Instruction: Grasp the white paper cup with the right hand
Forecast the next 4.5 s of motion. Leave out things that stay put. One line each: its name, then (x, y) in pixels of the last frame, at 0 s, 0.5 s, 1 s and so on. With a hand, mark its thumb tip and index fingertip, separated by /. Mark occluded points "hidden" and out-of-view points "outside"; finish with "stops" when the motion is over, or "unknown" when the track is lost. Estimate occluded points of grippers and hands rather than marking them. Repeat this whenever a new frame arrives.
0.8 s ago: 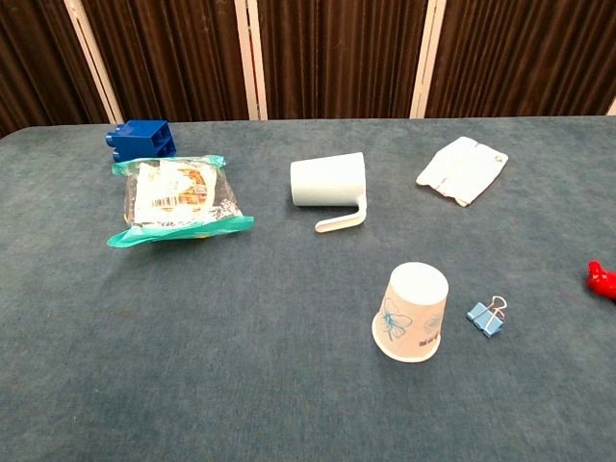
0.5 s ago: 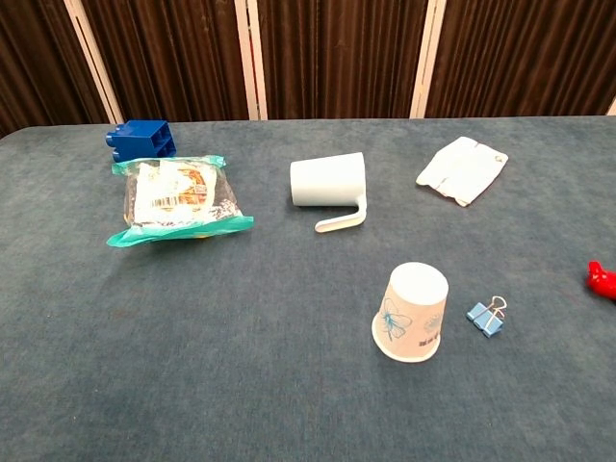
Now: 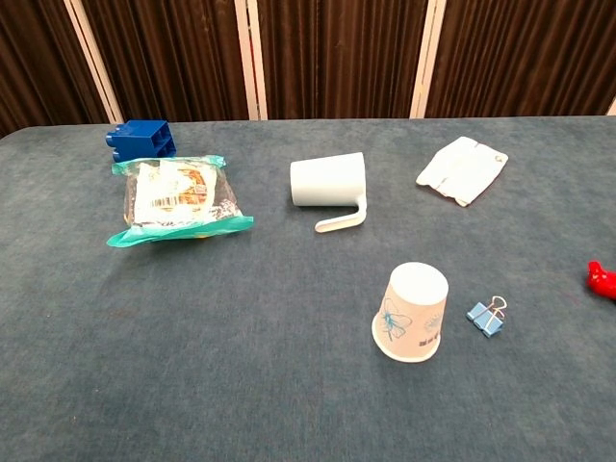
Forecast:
white paper cup: (410, 313) (410, 313) (410, 313) (410, 313) (412, 310) (425, 284) (469, 259) (504, 288) (500, 296) (501, 295)
robot hand: outside outside (487, 267)/(412, 163) (453, 320)/(381, 223) (447, 333)/(393, 264) (443, 296)/(410, 253) (488, 269)/(451, 229) (522, 297)/(481, 259) (517, 305)/(475, 268) (555, 283)/(481, 196)

